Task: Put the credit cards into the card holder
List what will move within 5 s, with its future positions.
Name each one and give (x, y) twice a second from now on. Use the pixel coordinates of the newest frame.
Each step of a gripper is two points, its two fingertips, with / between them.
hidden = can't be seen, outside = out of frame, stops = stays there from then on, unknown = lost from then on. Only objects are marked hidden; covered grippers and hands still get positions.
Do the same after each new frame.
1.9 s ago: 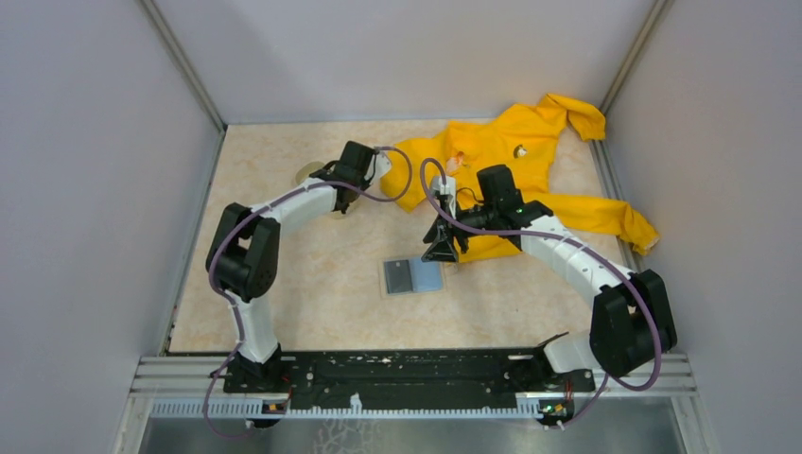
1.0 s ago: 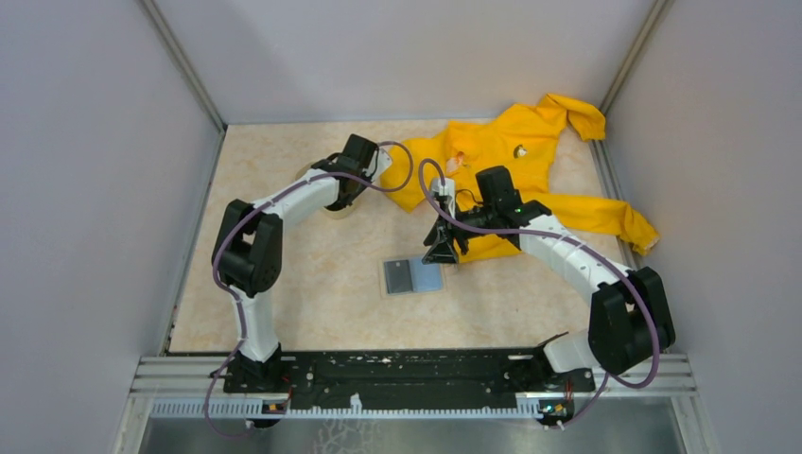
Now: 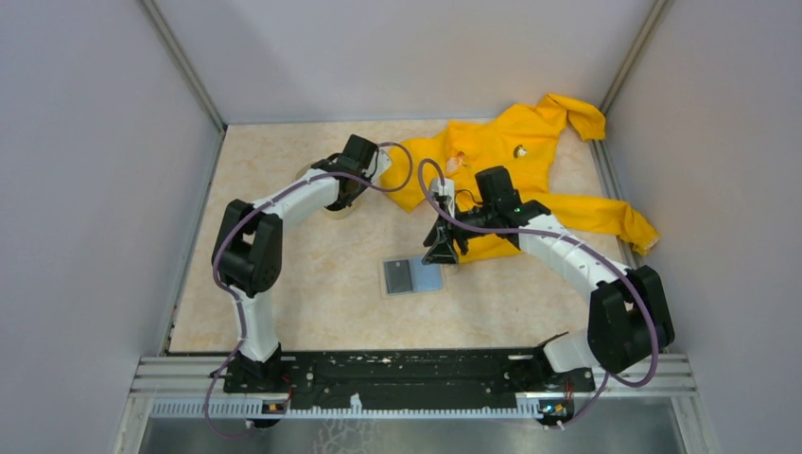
black credit card: hidden hidden hidden (369, 212) (392, 233) (407, 253) (408, 253) (408, 252) (405, 252) (402, 254) (406, 263)
robot's left gripper: (340, 193)/(340, 193) (340, 194)/(340, 194) (343, 188)/(343, 188) (375, 222)/(375, 222) (403, 244)/(403, 244) (403, 251)/(403, 251) (402, 256)/(402, 258) (384, 260)/(389, 280) (403, 264)/(403, 265) (395, 267)/(395, 267) (401, 277)/(401, 277)
robot's right gripper: (422, 260)/(424, 245) (423, 262)/(424, 247) (422, 262)/(424, 247) (423, 263)/(424, 247) (424, 240)/(428, 222) (422, 237)/(427, 226) (411, 251)/(411, 251) (410, 250)/(410, 249) (407, 249)/(407, 249) (410, 253)/(409, 238) (412, 257)/(411, 253)

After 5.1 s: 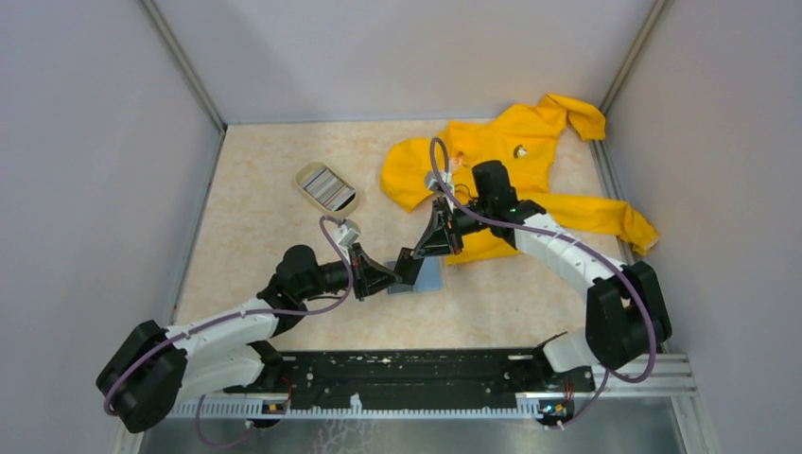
black credit card: (407, 266) (420, 255) (425, 266) (424, 266) (423, 271) (419, 277) stops
robot's left gripper: (402, 278)/(402, 278) (378, 273)/(393, 283) (394, 279)/(399, 280) stops
robot's right gripper: (411, 255)/(411, 254) (423, 245)/(423, 244) (428, 256)/(428, 255) (426, 255)/(427, 255) (427, 258)/(427, 258) (421, 268)/(421, 268) stops

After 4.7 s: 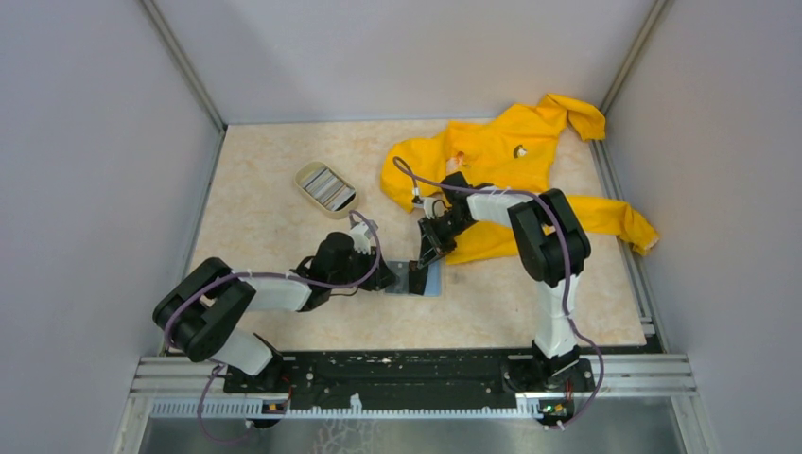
robot's left gripper: (393, 276)/(397, 278) (393, 276)/(398, 277) (396, 278)/(401, 279) (420, 282)/(425, 283) (434, 275)/(439, 276) (426, 273)/(433, 274) (422, 271)/(431, 273) (416, 272)/(429, 274) (403, 268)/(421, 271) (410, 265)/(430, 271) (394, 256)/(423, 269)
robot's right gripper: (420, 268)/(421, 267) (416, 269)/(418, 268) (414, 268)/(417, 267) (413, 268)/(416, 268) (413, 268)/(416, 268) (413, 268)/(416, 268) (413, 268)/(416, 268) (411, 268)/(416, 267) (408, 267)/(416, 264) (416, 257)/(423, 252) (435, 226)/(442, 217)

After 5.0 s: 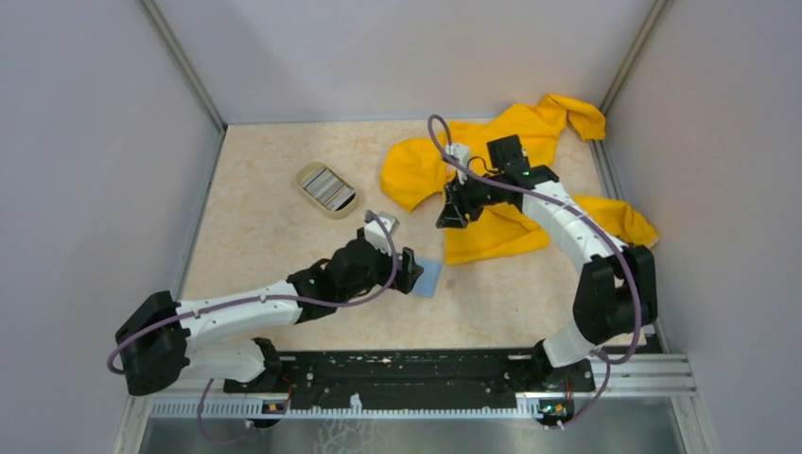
beige oval card tray: (326, 188) (326, 188) (326, 188) (326, 188) (326, 188) (326, 188) (327, 188) (329, 192) (346, 210) (361, 223) (360, 222)
robot's left gripper: (392, 254)/(421, 267) (361, 221)/(389, 227) (353, 202)/(384, 212) (334, 191)/(363, 206) (315, 168)/(343, 184) (293, 152)/(309, 155) (294, 169)/(306, 171) (301, 180)/(301, 180) (310, 222)/(310, 222) (326, 235)/(326, 235) (327, 236)/(327, 236)
robot's right gripper: (437, 225)/(443, 215) (445, 229)/(450, 210) (451, 247)/(455, 228) (454, 245)/(458, 226) (454, 245)/(458, 228) (454, 249)/(458, 232) (454, 249)/(457, 233) (454, 250)/(457, 234) (439, 242)/(443, 228) (389, 222)/(403, 212) (377, 203)/(391, 200)

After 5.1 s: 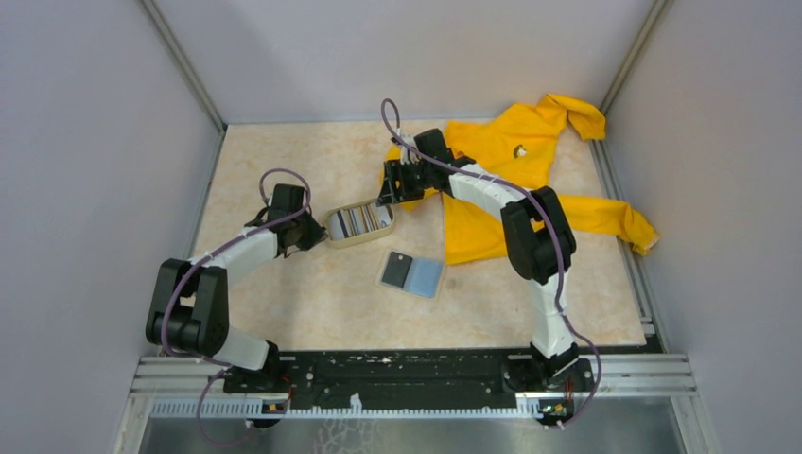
grey credit card with black stripe: (383, 216) (383, 217) hidden hidden hidden hidden hidden hidden hidden (397, 220) (412, 232)
robot's left gripper: (327, 236)/(327, 236) (327, 236)/(327, 236) (330, 236)/(330, 236) (332, 237)/(332, 237) (333, 237)/(333, 237) (335, 238)/(335, 238) (336, 238)/(336, 238) (336, 238)/(336, 238) (335, 238)/(335, 238) (333, 239)/(336, 236) (310, 226)/(333, 209)
robot's right gripper: (377, 205)/(391, 202) (373, 212)/(386, 210) (366, 216)/(380, 214) (357, 221)/(369, 221) (355, 227)/(366, 230) (360, 224)/(371, 226) (366, 220)/(377, 223) (375, 217)/(383, 219) (384, 216)/(386, 217) (393, 209)/(393, 209) (402, 211)/(403, 210)

